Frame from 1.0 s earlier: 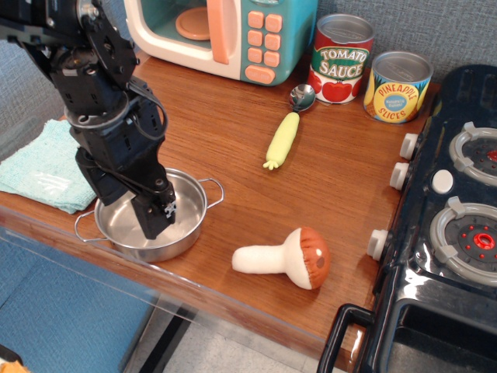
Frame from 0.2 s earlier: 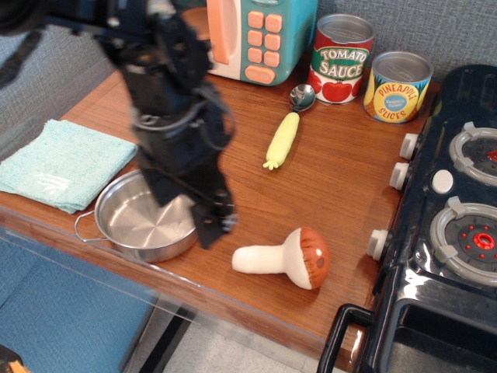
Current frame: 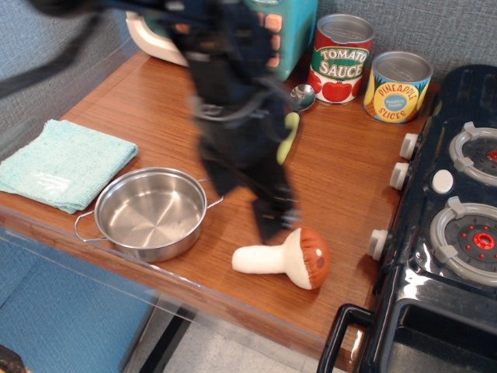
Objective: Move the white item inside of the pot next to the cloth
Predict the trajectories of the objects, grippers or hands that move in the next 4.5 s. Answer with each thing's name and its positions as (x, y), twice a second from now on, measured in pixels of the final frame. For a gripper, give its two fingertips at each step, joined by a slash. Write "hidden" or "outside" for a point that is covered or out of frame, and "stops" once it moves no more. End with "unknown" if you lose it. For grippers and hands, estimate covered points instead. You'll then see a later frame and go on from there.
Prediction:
white plush mushroom with brown cap: (286, 259) (286, 259) (284, 277) (285, 276) (285, 276) (284, 278) (276, 287) (244, 234) (148, 141) (123, 154)
black robot gripper: (224, 194)/(265, 240) (283, 225)/(322, 270) (313, 254)/(335, 289) (300, 215)/(312, 212) (290, 210)/(306, 230) (296, 244)/(325, 291) (280, 274)/(304, 321) (251, 218)/(271, 261) (155, 126)/(176, 163) (130, 139)/(159, 180)

